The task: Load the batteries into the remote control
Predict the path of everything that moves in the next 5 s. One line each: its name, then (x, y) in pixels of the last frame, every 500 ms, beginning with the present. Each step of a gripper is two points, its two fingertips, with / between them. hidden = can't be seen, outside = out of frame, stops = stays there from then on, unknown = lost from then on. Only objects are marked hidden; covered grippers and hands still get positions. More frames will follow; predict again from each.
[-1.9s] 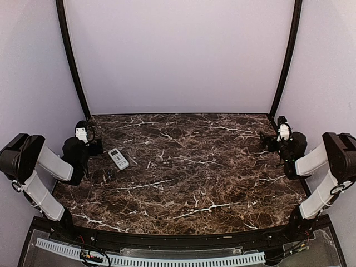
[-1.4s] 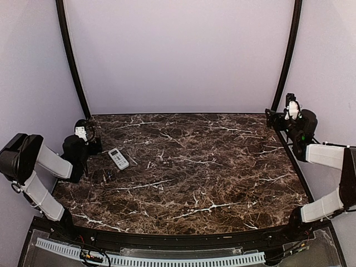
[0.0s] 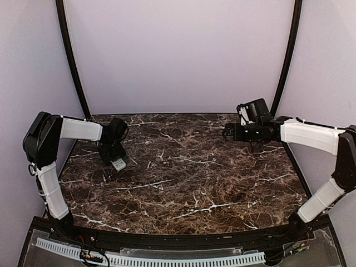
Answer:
white remote control: (115, 160) (126, 139) (137, 121) (147, 107) (155, 97) (157, 94) (157, 92) (151, 93) (146, 94) (138, 89) (139, 91)
grey battery cover: hidden hidden hidden hidden (160, 103) (162, 101) (161, 99) (156, 100) (151, 101) (145, 95) (145, 97)
robot's left gripper: (110, 163)/(120, 157) (114, 161)/(122, 156) (142, 94)/(150, 94) (158, 89)/(158, 100) (158, 93)/(157, 106) (150, 86)/(154, 107) (132, 75)/(148, 82) (142, 81)/(153, 85) (146, 85)/(149, 86) (132, 78)/(134, 78) (133, 80)/(134, 80)
robot's right gripper: (223, 134)/(242, 134) (224, 133)/(243, 133) (198, 116)/(209, 105) (156, 127)/(157, 104) (144, 129)/(144, 116) (147, 118)/(152, 107) (149, 111)/(160, 102) (145, 112)/(157, 102) (144, 113)/(155, 103) (142, 115)/(164, 90) (136, 113)/(151, 93)

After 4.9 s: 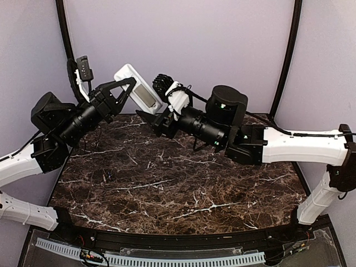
white remote control: (139, 89) (139, 95) (145, 107) (165, 140) (166, 158) (165, 158) (163, 156) (161, 150) (149, 125) (137, 101) (138, 100)
grey battery cover: (145, 96) (146, 101) (152, 112) (173, 141) (173, 159) (171, 159) (170, 156) (168, 151) (154, 124) (140, 97) (141, 96)
robot's left gripper: (133, 79)/(135, 80) (132, 80)/(133, 81) (124, 81)/(132, 87) (134, 117)/(139, 134) (147, 140)/(150, 154) (153, 155)/(154, 165) (154, 159)/(155, 167) (154, 160)/(155, 164) (141, 134)/(142, 138) (137, 114)/(138, 117) (140, 114)/(141, 118)
robot's right gripper: (137, 112)/(154, 89) (137, 110)/(147, 96) (149, 123)/(156, 107) (177, 157)/(175, 139) (178, 163)/(173, 146) (177, 161)/(171, 145) (175, 157)/(169, 142) (174, 154)/(168, 138) (173, 130)/(182, 92) (156, 106)/(164, 90) (136, 97)/(138, 90)

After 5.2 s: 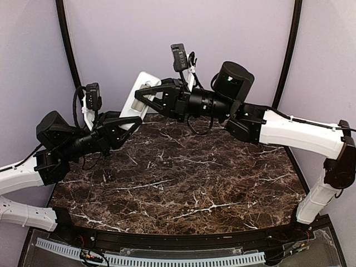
white remote control: (140, 101) (144, 107) (148, 117) (150, 122) (148, 122) (147, 122) (147, 128) (147, 131) (147, 131) (147, 133) (146, 137)
grey battery cover: (142, 97) (145, 106) (149, 114) (150, 119) (148, 117) (147, 116) (148, 123) (149, 126) (149, 126) (149, 129) (149, 133)
robot's left gripper: (140, 115)/(140, 118) (143, 115)/(145, 130) (147, 133)/(149, 151) (157, 142)/(157, 150) (157, 142)/(157, 147) (154, 139)/(155, 142) (153, 144)/(155, 146) (153, 147)/(155, 149) (152, 147)/(155, 149) (152, 148)/(154, 151) (151, 152)/(154, 154)
robot's right gripper: (135, 94)/(136, 91) (137, 101)/(138, 98) (147, 105)/(148, 101) (143, 119)/(144, 116) (143, 120)/(144, 116) (158, 135)/(163, 112) (147, 146)/(149, 116) (145, 140)/(148, 110) (146, 140)/(149, 112) (147, 140)/(148, 117) (147, 146)/(148, 123)

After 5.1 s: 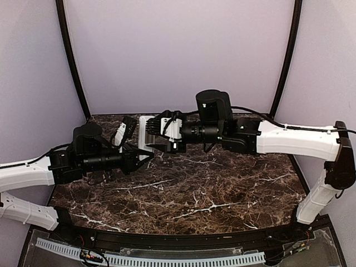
white remote control: (146, 138) (148, 146) (148, 147) (146, 138) (146, 138) (145, 137) (143, 136) (143, 135) (139, 139) (138, 145) (137, 144)
grey battery cover: (149, 133) (151, 141) (152, 143) (150, 134) (150, 134) (149, 133) (147, 132) (147, 131) (143, 136) (142, 142) hidden
robot's left gripper: (151, 153)/(153, 155) (149, 158)/(152, 161) (147, 161)/(150, 163) (146, 151)/(150, 153) (146, 151)/(150, 153) (147, 151)/(150, 153) (146, 150)/(150, 152) (146, 149)/(150, 151) (142, 152)/(146, 154) (138, 157)/(142, 160) (137, 160)/(141, 163)
robot's right gripper: (147, 147)/(148, 125) (150, 154)/(152, 134) (155, 164)/(156, 145) (159, 172)/(160, 149) (153, 156)/(156, 124) (149, 149)/(150, 125) (150, 150)/(151, 124) (147, 147)/(149, 122) (145, 151)/(145, 127) (146, 159)/(146, 136) (146, 165)/(148, 143)

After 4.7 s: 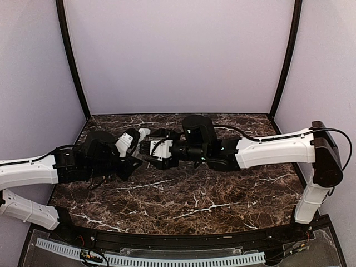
white remote control: (139, 147) (135, 142) (137, 137) (133, 131) (127, 125) (124, 122) (126, 122) (145, 134) (178, 163) (211, 191) (206, 198)
grey battery cover: (142, 144) hidden hidden hidden hidden (171, 178) stops
robot's left gripper: (137, 158)/(141, 161) (133, 156)/(137, 159) (136, 148)/(141, 150) (137, 142)/(141, 144) (135, 135)/(138, 137) (134, 135)/(138, 137) (134, 135)/(138, 137) (125, 134)/(139, 141) (112, 136)/(130, 140) (104, 138)/(121, 141) (103, 137)/(120, 141)
robot's right gripper: (145, 161)/(147, 139) (147, 172)/(148, 149) (157, 178)/(160, 157) (154, 148)/(164, 130) (120, 130)/(135, 119) (117, 121)/(132, 114) (117, 120)/(129, 115) (144, 121)/(155, 116) (202, 172)/(212, 170) (204, 191)/(215, 188) (194, 201)/(208, 195)

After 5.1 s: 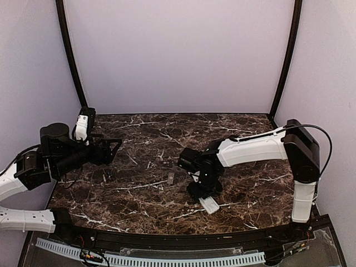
robot's left gripper: (104, 136)/(122, 141) (103, 121)/(123, 121) (110, 121)/(129, 121) (108, 120)/(127, 121) stops
robot's right gripper: (194, 202)/(210, 195) (202, 180)/(214, 175) (210, 185)/(215, 183) (206, 190)/(209, 188) (200, 191)/(203, 190) (198, 187)/(204, 184) (199, 196)/(206, 192) (216, 190)/(220, 189) (212, 207)/(214, 207) (196, 216)/(199, 216) (181, 193)/(191, 180)

